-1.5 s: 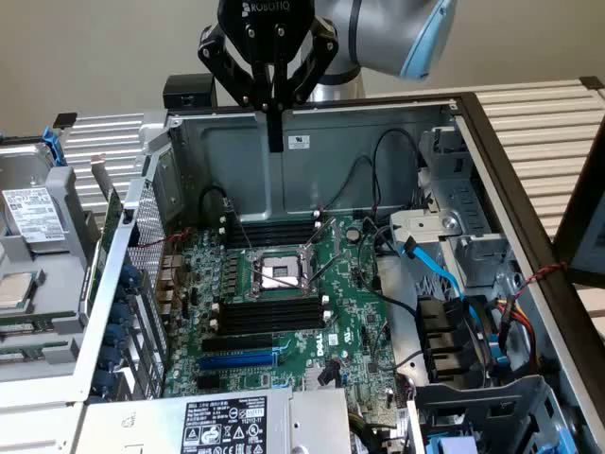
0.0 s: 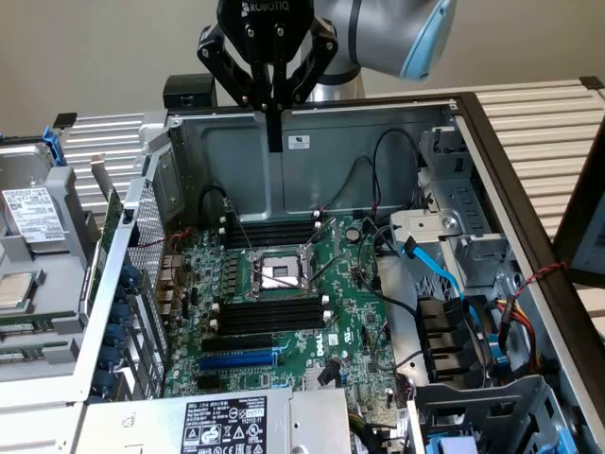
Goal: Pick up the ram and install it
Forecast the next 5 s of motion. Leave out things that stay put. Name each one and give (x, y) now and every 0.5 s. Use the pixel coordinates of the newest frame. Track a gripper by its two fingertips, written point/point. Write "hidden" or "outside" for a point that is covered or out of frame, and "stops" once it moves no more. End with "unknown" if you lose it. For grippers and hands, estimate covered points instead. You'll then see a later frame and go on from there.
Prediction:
black Robotiq gripper: (272, 151)/(279, 151) (251, 153)/(258, 153) (230, 155)/(237, 155) (208, 157)/(215, 157) (185, 159)/(192, 158) (162, 161)/(170, 160) (140, 162)/(147, 161) (116, 164)/(124, 164) (93, 166)/(101, 166) (76, 169)/(83, 168) (40, 176)/(47, 177)

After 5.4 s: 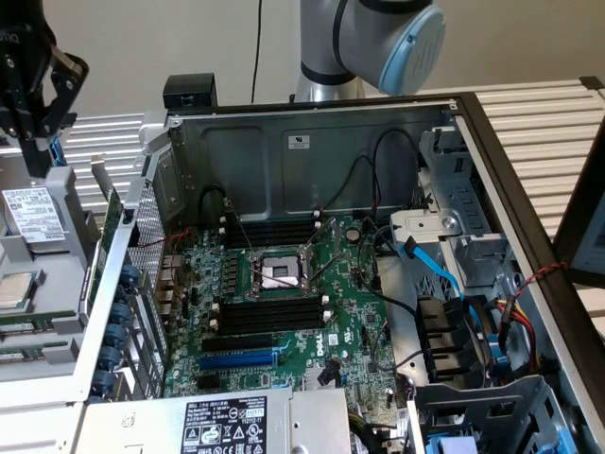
black Robotiq gripper: (33, 177)/(41, 178) (20, 178)/(28, 179) (10, 180)/(18, 181) (5, 182)/(13, 183) (2, 184)/(7, 185) (0, 185)/(0, 186) outside outside outside outside outside

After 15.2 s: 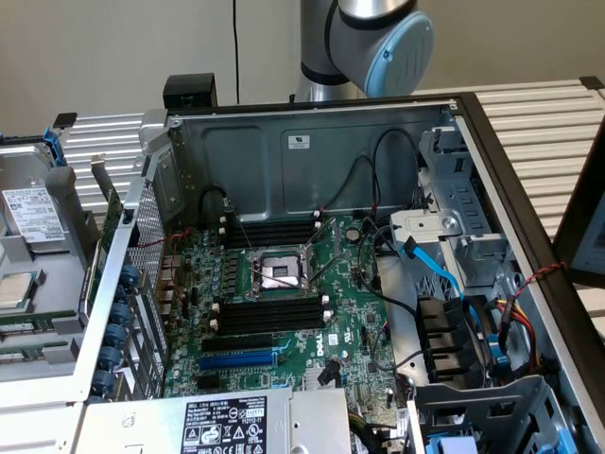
black Robotiq gripper: outside outside outside outside (0, 274)/(1, 255) (0, 281)/(2, 261) (0, 292)/(5, 271) (0, 303)/(7, 281) (2, 312)/(11, 290) (7, 320)/(16, 295) (10, 329)/(21, 305)

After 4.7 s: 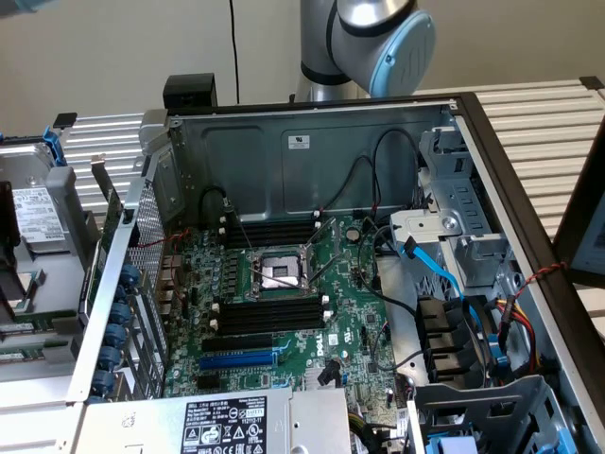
green RAM stick: (21, 355) (21, 355) (21, 355) (21, 355) (21, 355) (21, 355) (21, 355) (21, 353) (22, 347) (21, 340) (21, 335)
black Robotiq gripper: (8, 323)/(18, 299) (12, 333)/(23, 308) (16, 342)/(26, 318) (21, 351)/(29, 327) (25, 356)/(32, 333) (28, 360)/(34, 338) (31, 360)/(35, 346) (33, 357)/(34, 351) (34, 350)/(35, 345) (33, 343)/(34, 338) (32, 338)/(33, 333)

